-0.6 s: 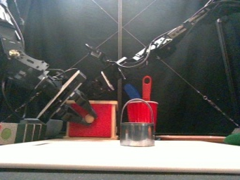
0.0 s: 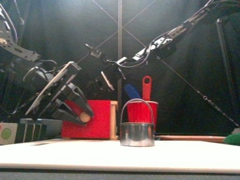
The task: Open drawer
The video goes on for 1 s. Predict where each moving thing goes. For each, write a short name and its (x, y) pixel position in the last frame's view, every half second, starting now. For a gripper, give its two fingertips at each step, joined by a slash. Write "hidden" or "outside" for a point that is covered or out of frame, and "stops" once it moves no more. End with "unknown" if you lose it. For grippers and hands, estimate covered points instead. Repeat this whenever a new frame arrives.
left gripper: (93, 116)/(85, 124) (90, 116)/(82, 124) (87, 115)/(81, 123)

